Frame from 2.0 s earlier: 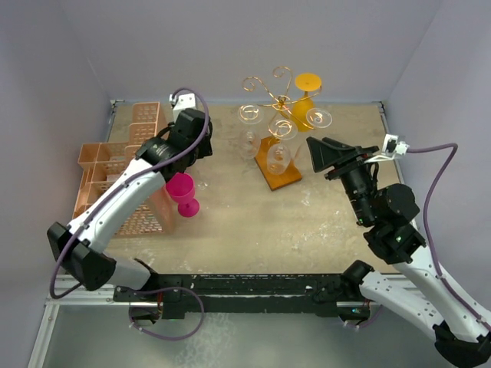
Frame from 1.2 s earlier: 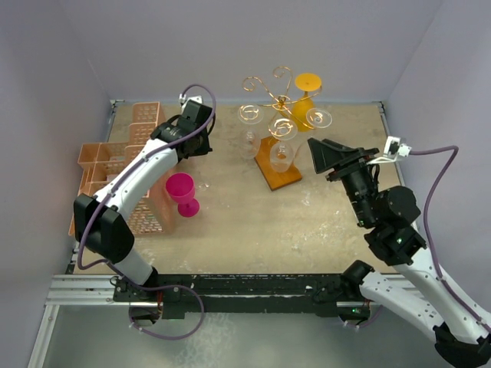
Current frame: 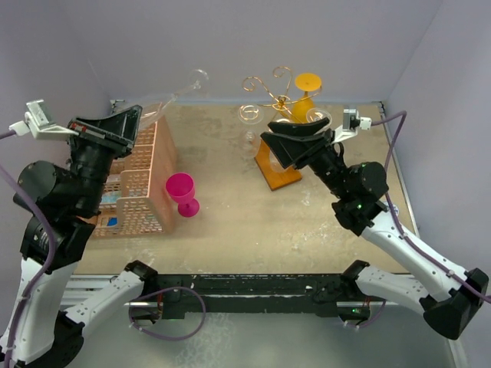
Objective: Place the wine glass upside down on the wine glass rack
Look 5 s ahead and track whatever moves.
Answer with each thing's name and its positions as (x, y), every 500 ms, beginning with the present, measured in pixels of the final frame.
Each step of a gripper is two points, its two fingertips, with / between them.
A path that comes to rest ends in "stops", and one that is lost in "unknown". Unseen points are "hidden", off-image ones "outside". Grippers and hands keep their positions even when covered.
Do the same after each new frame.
clear champagne flute: (161, 107) (181, 94) (201, 84) (221, 85) (224, 88) (245, 97) (259, 114) (241, 144) (223, 166) (221, 170) (217, 172)
robot's left gripper: (139, 105)/(139, 105) (151, 102)/(151, 102) (159, 94)/(159, 94) (183, 90)/(183, 90) (179, 95)/(178, 95) (168, 112)/(171, 109) (167, 116)/(171, 114) (186, 115)/(189, 110) (204, 139)/(208, 133) (208, 147)/(211, 144) (212, 149)/(212, 149)
robot's right gripper: (263, 132)/(269, 123) (251, 117)/(250, 110) (240, 79)/(236, 81) (236, 68)/(233, 71) (237, 65)/(236, 66) (262, 64)/(263, 64) (272, 91)/(274, 89) (238, 129)/(241, 127) (217, 152)/(221, 150) (211, 160)/(214, 158) (210, 161)/(214, 159)

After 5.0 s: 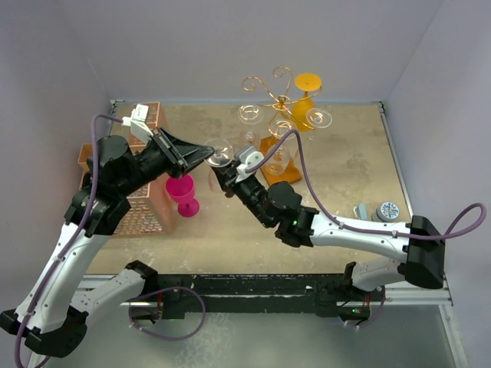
clear champagne flute: (219, 173) (198, 155) (203, 125) (227, 115) (242, 110) (250, 108) (251, 101) (244, 102) (240, 108) (243, 112) (246, 114)
robot's left gripper: (212, 150)/(212, 149) (193, 132)/(193, 132) (204, 92)/(204, 92) (233, 89)/(233, 89) (249, 82)/(250, 82) (256, 80)/(257, 80) (255, 72)/(255, 71) (245, 71)/(245, 70) (242, 79)/(242, 79) (241, 86)/(242, 85) (238, 89)/(242, 84)
robot's right gripper: (210, 161)/(214, 159) (226, 164)/(242, 150) (246, 149)/(256, 146) (274, 148)/(284, 150) (282, 162)/(294, 164) stops

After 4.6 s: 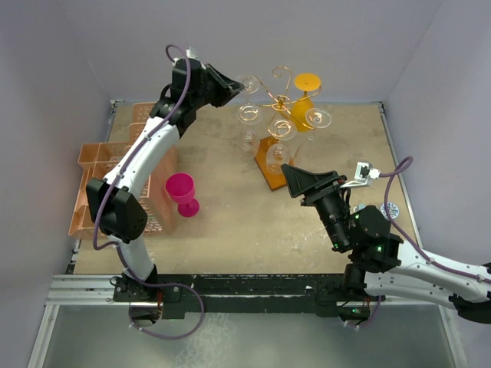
pink wine glass: (183, 193) (183, 193) (183, 193) (183, 193) (183, 193) (185, 192) (189, 191) (192, 187) (179, 154) (172, 132) (194, 124)
robot's left gripper: (240, 88)/(242, 86) (236, 91)/(242, 85) (198, 113)/(209, 106) (169, 176)/(182, 173) (181, 186)/(192, 185) (191, 190)/(195, 189) (194, 192)/(195, 192) (198, 178)/(199, 178) (166, 155)/(167, 155) (157, 132)/(157, 132) (175, 127)/(175, 128)
robot's right gripper: (283, 164)/(293, 167) (283, 164)/(293, 167) (281, 165)/(291, 167) (270, 169)/(281, 171) (265, 172)/(276, 174) (265, 172)/(275, 174) (262, 172)/(271, 173) (259, 173)/(265, 174) (259, 169)/(259, 172) (232, 148)/(230, 152) (218, 123)/(214, 131)

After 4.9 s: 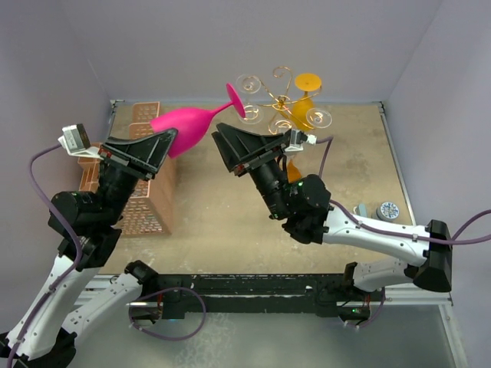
pink wine glass: (194, 124) (196, 125) (200, 127) (215, 133) (230, 152) (231, 168) (221, 171) (211, 167) (200, 161) (194, 157) (193, 146)
robot's left gripper: (176, 127)/(176, 127) (176, 130)/(176, 130) (181, 133)/(180, 133) (177, 138)/(179, 137) (166, 140)/(170, 138) (207, 146)/(211, 138) (211, 150)/(213, 143) (216, 150)/(216, 150) (200, 143)/(200, 143) (192, 139)/(192, 139) (197, 140)/(197, 140)
robot's right gripper: (219, 124)/(215, 131) (221, 107)/(217, 115) (220, 104)/(219, 106) (234, 111)/(234, 112) (252, 141)/(253, 140) (231, 158)/(233, 156) (216, 162)/(217, 160) (207, 162)/(208, 159) (209, 178)/(219, 162) (215, 167)/(218, 157) (202, 153)/(203, 152)

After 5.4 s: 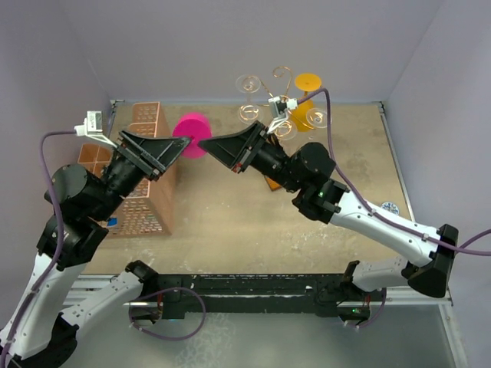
pink wine glass: (193, 136) (214, 78) (252, 43) (260, 50) (262, 64) (265, 74) (269, 77) (273, 80) (278, 85) (286, 84) (290, 81)
robot's left gripper: (185, 142)/(189, 137) (153, 144)/(157, 139) (166, 150)/(171, 144) (171, 152)/(176, 146) (172, 153)/(178, 147) (172, 153)/(177, 147) (172, 153)/(177, 146) (172, 152)/(177, 145) (172, 152)/(177, 145) (170, 153)/(174, 146) (168, 153)/(173, 146)
robot's right gripper: (201, 139)/(201, 139) (218, 77)/(218, 77) (256, 41)/(256, 41) (260, 48)/(260, 48) (259, 59)/(259, 59) (264, 64)/(264, 64) (266, 66)/(266, 66) (271, 68)/(271, 68) (276, 73)/(276, 73) (289, 70)/(289, 70) (289, 65)/(289, 65)

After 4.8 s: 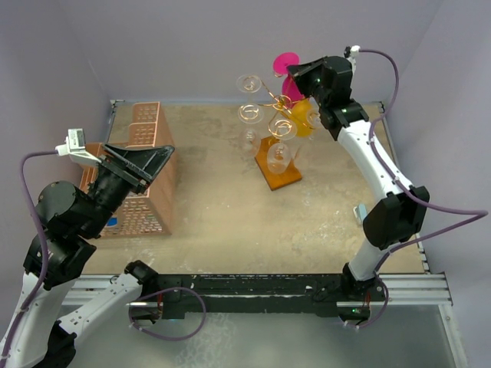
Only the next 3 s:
pink wine glass: (292, 81) (288, 82) (282, 85) (277, 89) stops
robot's left gripper: (169, 153)/(173, 146) (168, 153)/(172, 146) (169, 153)/(173, 146) (169, 153)/(174, 146) (169, 155)/(174, 147) (151, 157)/(161, 151) (117, 167)/(136, 160)
robot's right gripper: (291, 67)/(291, 67) (284, 67)/(285, 68) (282, 62)/(285, 65) (284, 60)/(291, 65) (286, 58)/(294, 62) (310, 50)/(323, 54) (367, 109)/(390, 112)

